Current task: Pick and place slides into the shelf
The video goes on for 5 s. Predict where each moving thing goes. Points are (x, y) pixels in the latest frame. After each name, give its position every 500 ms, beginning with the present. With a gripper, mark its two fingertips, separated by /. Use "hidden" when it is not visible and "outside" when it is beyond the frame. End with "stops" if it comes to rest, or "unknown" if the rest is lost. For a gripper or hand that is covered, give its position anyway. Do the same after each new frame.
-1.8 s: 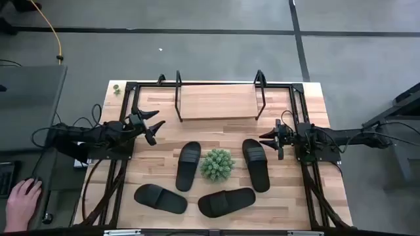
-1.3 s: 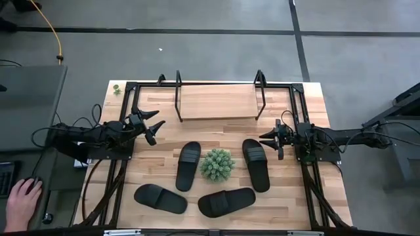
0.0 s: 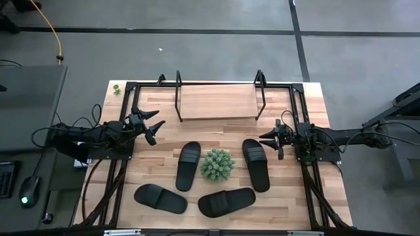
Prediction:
robot's right gripper: (259, 141)/(259, 137) (259, 141)/(259, 137) (259, 141)/(259, 137) (259, 141)/(259, 137) (259, 141)/(259, 137) (259, 141)/(259, 137) (259, 141)/(259, 137) (259, 141)/(259, 138) (259, 141)/(259, 137) (259, 139)/(259, 135) (262, 128)/(262, 124)

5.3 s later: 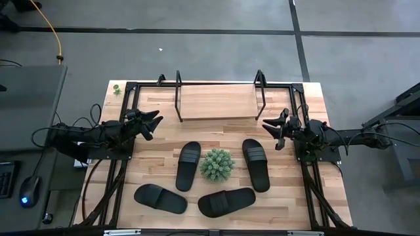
robot's left gripper: (159, 112)/(162, 117) (159, 112)/(160, 120) (158, 117)/(156, 126) (155, 120)/(149, 129) (162, 131)/(154, 140) (166, 156)/(157, 169) (167, 155)/(158, 168) (167, 155)/(159, 168) (165, 153)/(157, 166) stops
robot's right gripper: (262, 125)/(262, 121) (262, 125)/(262, 121) (262, 124)/(263, 121) (268, 127)/(267, 123) (266, 136)/(265, 131) (250, 144)/(250, 139) (243, 153)/(244, 148) (245, 159)/(246, 154) (248, 162)/(248, 156) (257, 170)/(258, 158) (256, 173)/(258, 162)

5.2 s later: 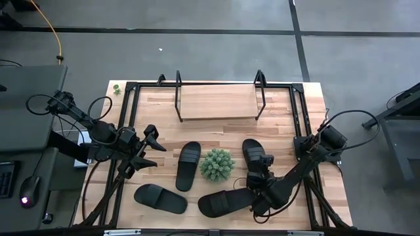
robot's right gripper: (256, 173)/(257, 161) (253, 171)/(255, 160) (257, 166)/(260, 155) (259, 159)/(262, 149) (255, 155)/(259, 145) (255, 154)/(259, 145) (255, 154)/(259, 145) (256, 153)/(257, 149) (257, 151)/(257, 151) (257, 152)/(257, 151) (257, 148)/(257, 148)

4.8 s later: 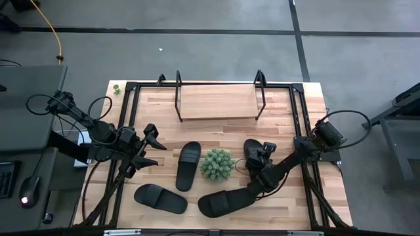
black slide sandal: (257, 165) (254, 158) (252, 149) (252, 139) (255, 123) (254, 110) (249, 104) (244, 99) (244, 98) (246, 96) (247, 95)
robot's left gripper: (166, 150)/(158, 163) (166, 150)/(159, 163) (166, 150)/(159, 163) (166, 149)/(159, 162) (166, 149)/(159, 162) (166, 149)/(159, 162) (166, 149)/(159, 162) (166, 149)/(159, 162) (166, 145)/(161, 159) (165, 140)/(161, 154) (165, 137)/(161, 151)
robot's right gripper: (258, 151)/(258, 151) (256, 144)/(257, 144) (253, 137)/(253, 136) (255, 126)/(255, 125) (260, 112)/(260, 112) (256, 92)/(257, 92) (247, 81)/(247, 81) (243, 82)/(243, 82) (245, 84)/(245, 84) (247, 81)/(247, 81) (248, 81)/(248, 81)

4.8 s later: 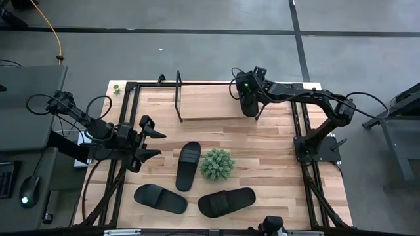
black slide sandal: (247, 94) (248, 97) (249, 98) (249, 98) (250, 98) (250, 99) (250, 100) stops
robot's right gripper: (247, 81)/(248, 81) (247, 85)/(247, 85) (249, 86)/(249, 86) (249, 86)/(249, 85) (251, 87)/(251, 86) (251, 89)/(252, 86) (252, 91)/(254, 86) stops

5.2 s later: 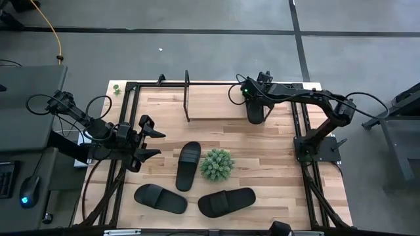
robot's left gripper: (165, 136)/(161, 151) (165, 136)/(161, 150) (165, 136)/(161, 150) (165, 136)/(161, 150) (165, 137)/(161, 151) (166, 141)/(161, 154) (166, 151)/(159, 164) (168, 153)/(161, 166) (173, 160)/(166, 173) (176, 169)/(171, 182) (176, 168)/(171, 181)
robot's right gripper: (255, 93)/(257, 88) (255, 95)/(256, 90) (255, 96)/(257, 91) (252, 98)/(253, 93) (243, 99)/(245, 94) (230, 107)/(233, 102) (226, 119)/(229, 114) (224, 127)/(227, 122) (223, 130)/(225, 124) (221, 138)/(223, 132) (221, 149)/(223, 143)

